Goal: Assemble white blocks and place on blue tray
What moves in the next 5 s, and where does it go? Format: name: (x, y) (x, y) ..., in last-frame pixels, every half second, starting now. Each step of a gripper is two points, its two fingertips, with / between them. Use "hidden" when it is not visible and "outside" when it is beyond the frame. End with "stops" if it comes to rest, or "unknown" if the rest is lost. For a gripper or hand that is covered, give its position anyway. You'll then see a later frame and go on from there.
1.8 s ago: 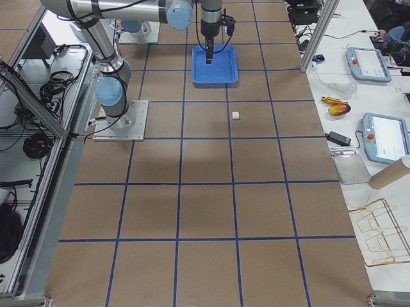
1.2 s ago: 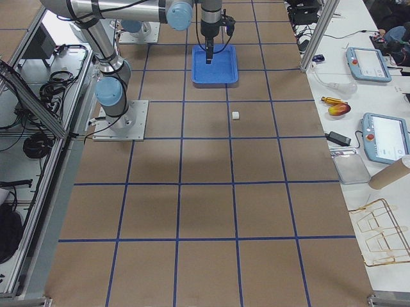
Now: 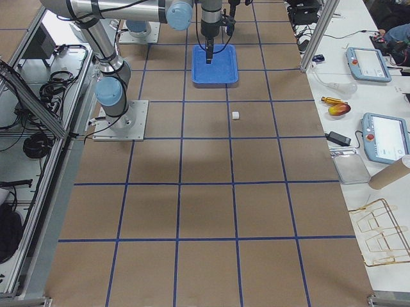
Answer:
white block: hidden hidden hidden hidden hidden (229, 31) (225, 41) (220, 51) (214, 61) stops
robot's left gripper: (232, 17)/(232, 25) (230, 26)/(230, 34) (230, 27)/(229, 35) (230, 30)/(229, 36) (231, 31)/(231, 34) (232, 31)/(232, 34) (227, 42)/(228, 45) (218, 55)/(219, 59) (217, 61)/(217, 64) (215, 63)/(216, 67) (215, 62)/(216, 68)
robot's right gripper: (208, 51)/(208, 63) (209, 53)/(210, 66) (212, 66)/(218, 80) (219, 81)/(232, 93) (225, 94)/(242, 102) (230, 102)/(248, 105) (228, 111)/(245, 112) (227, 115)/(243, 116) (226, 116)/(242, 116) (226, 117)/(241, 117) (229, 117)/(238, 117)

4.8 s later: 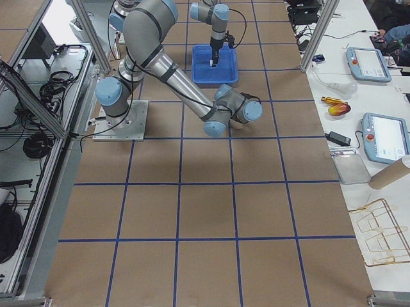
robot's left gripper: (215, 63)/(215, 68) (218, 58)/(219, 65) (222, 50)/(222, 56) (216, 56)/(216, 57) (215, 60)/(215, 60) (215, 62)/(215, 62) stops
robot's right gripper: (228, 117)/(239, 117) (232, 117)/(238, 116) (232, 100)/(238, 100) (221, 84)/(227, 84) (216, 77)/(222, 77) (214, 74)/(220, 74) (213, 73)/(219, 73) (212, 72)/(217, 71) stops

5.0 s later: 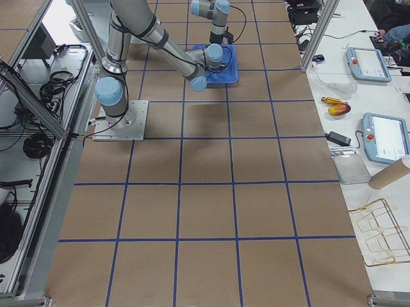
robot's left gripper: (213, 65)/(213, 65) (213, 65)/(213, 65) (213, 65)/(213, 65) (213, 65)/(213, 65) (213, 65)/(213, 65) (214, 64)/(214, 64) (222, 51)/(222, 51) (225, 27)/(225, 28) (224, 5)/(224, 8) outside/(219, 0) outside
robot's right gripper: (210, 71)/(216, 71) (210, 71)/(215, 71) (209, 71)/(215, 71) (207, 69)/(220, 71) (211, 64)/(224, 71) (218, 61)/(224, 74) (222, 53)/(222, 67) (216, 45)/(214, 58) stops

